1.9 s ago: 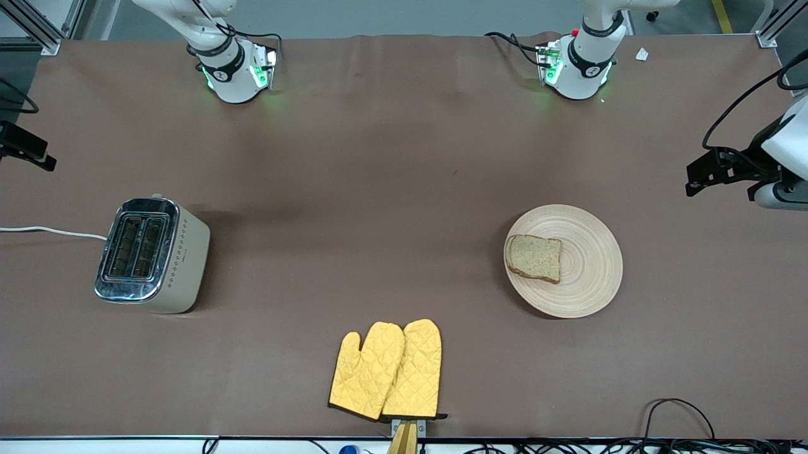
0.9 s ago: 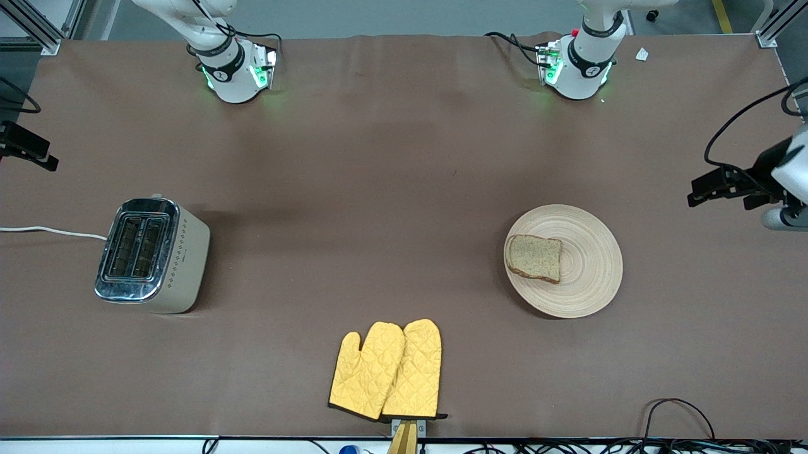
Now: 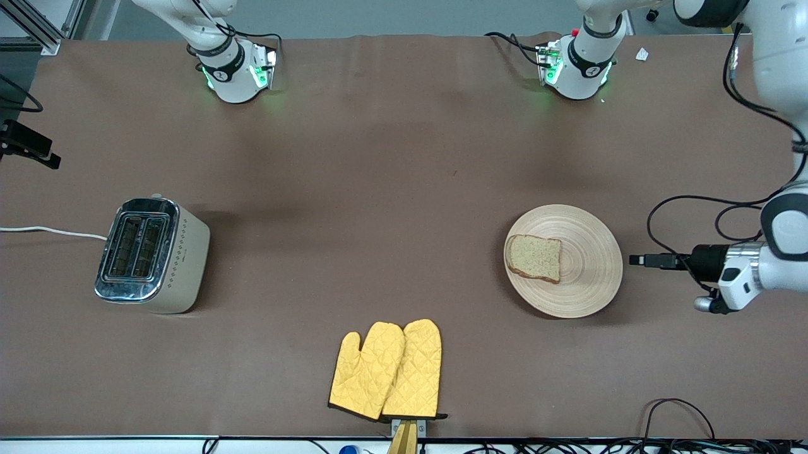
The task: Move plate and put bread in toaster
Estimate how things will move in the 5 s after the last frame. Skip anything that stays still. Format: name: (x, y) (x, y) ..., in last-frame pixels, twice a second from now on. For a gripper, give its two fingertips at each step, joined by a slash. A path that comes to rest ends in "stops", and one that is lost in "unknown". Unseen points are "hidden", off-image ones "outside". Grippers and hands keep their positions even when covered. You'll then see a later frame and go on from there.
round wooden plate: (563, 261) (563, 261) (561, 261) (525, 257) (490, 254) (393, 262) (329, 260) (315, 257) stops
slice of bread: (534, 257) (534, 257) (532, 257) (496, 252) (461, 248) (366, 260) (303, 261) (290, 259) stops
robot's left gripper: (632, 259)/(653, 260) (608, 266)/(622, 270) (602, 268)/(610, 273) (601, 270)/(602, 271) (542, 269)/(542, 270) (432, 274)/(433, 275) (366, 258)/(368, 258) (357, 258)/(361, 259) (370, 275)/(389, 280) (434, 287)/(459, 295) (539, 275)/(568, 287)
robot's right gripper: (1, 163)/(57, 164) outside/(56, 164) outside/(56, 164) outside/(55, 163) outside/(55, 163) (6, 181)/(59, 181) (39, 206)/(88, 205) (66, 216)/(112, 213) (83, 224)/(128, 221) (143, 244)/(185, 243) (192, 260)/(229, 261)

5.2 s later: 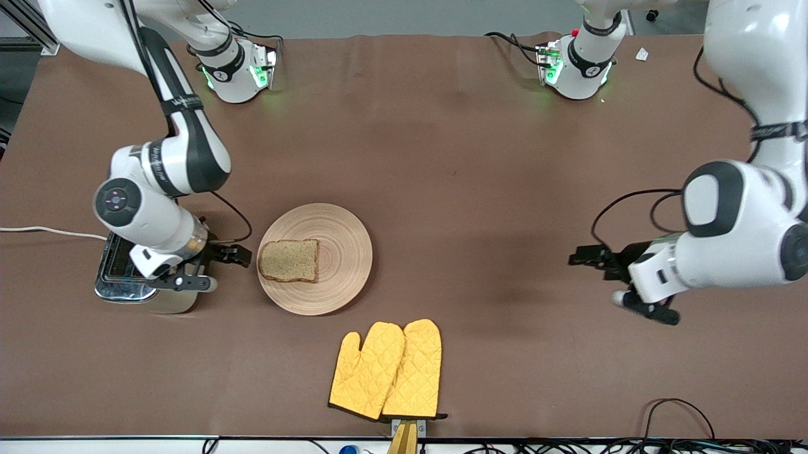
slice of bread: (289, 260) (289, 260) (289, 260) (289, 260) (290, 260) (290, 261) (292, 261) (270, 262) (193, 245) (131, 235) (119, 238)
robot's left gripper: (569, 261)/(601, 275) (634, 222)/(678, 236) (649, 200)/(701, 206) (653, 196)/(706, 200) (660, 195)/(714, 199) (667, 196)/(721, 200) (667, 196)/(721, 199) (670, 196)/(725, 199) (681, 193)/(738, 196) stops
robot's right gripper: (206, 262)/(243, 264) (227, 258)/(261, 259) (240, 256)/(272, 257) (251, 256)/(275, 257) (254, 257)/(273, 257) (259, 257)/(271, 258) (264, 258)/(265, 258) (244, 253)/(245, 253) (167, 231)/(169, 231) (87, 219)/(89, 220) (100, 227)/(102, 227)

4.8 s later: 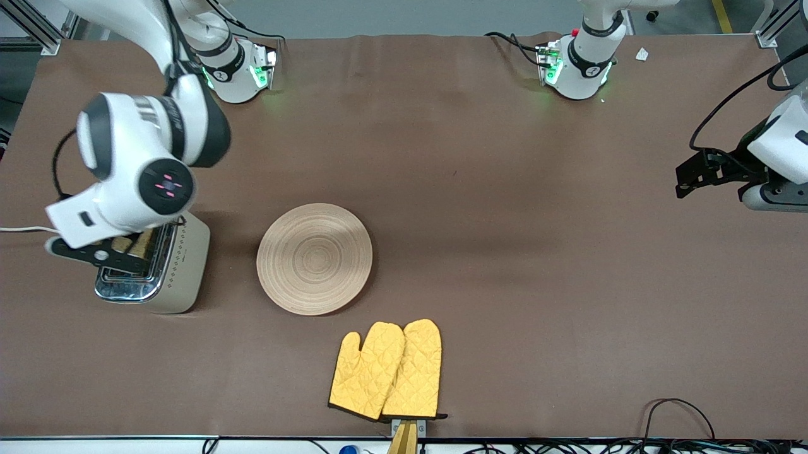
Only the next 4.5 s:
slice of bread: (128, 236) (111, 240) (113, 241) (117, 244) (127, 248) (143, 253) (147, 250) stops
robot's right gripper: (89, 221)/(91, 221) (97, 228)/(99, 228) (96, 228)/(98, 229) (107, 227)/(109, 227) (119, 232)/(121, 233) (136, 234)/(152, 238) (153, 224)/(195, 238) (183, 190)/(229, 207) (114, 185)/(166, 199) (58, 163)/(111, 172)

